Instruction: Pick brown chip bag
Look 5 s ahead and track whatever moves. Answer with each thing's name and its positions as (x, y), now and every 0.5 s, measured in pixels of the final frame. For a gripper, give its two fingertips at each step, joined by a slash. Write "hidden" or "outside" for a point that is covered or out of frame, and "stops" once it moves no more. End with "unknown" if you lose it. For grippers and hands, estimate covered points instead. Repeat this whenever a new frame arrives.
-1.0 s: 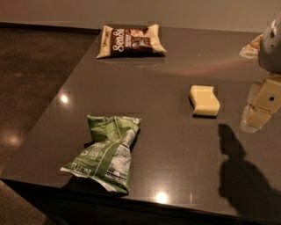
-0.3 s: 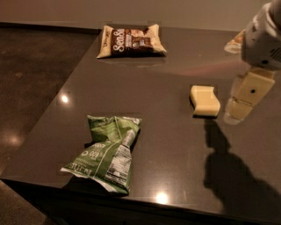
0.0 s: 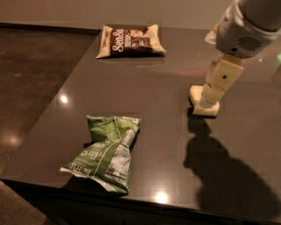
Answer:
robot gripper: (205, 105)/(207, 40) (182, 92)/(191, 36) (164, 80)/(176, 31) (160, 68)/(170, 26) (157, 60)/(165, 24) (154, 61)/(163, 27) (150, 65)/(160, 32) (148, 65)/(161, 36) (143, 64)/(162, 42) (139, 60)/(163, 48) (136, 57)/(163, 50)

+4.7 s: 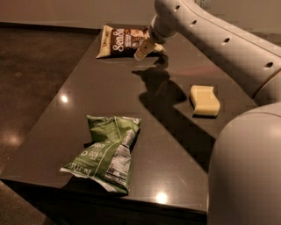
robot gripper: (137, 58)/(163, 50) (135, 56)/(163, 50) (133, 55)/(165, 51) (131, 55)/(165, 52) (135, 53)/(160, 50) (141, 49)/(153, 46) (143, 42)/(149, 41) (142, 35)/(147, 34) (142, 29)/(147, 29) (147, 24)/(151, 24) (150, 21)/(154, 19)

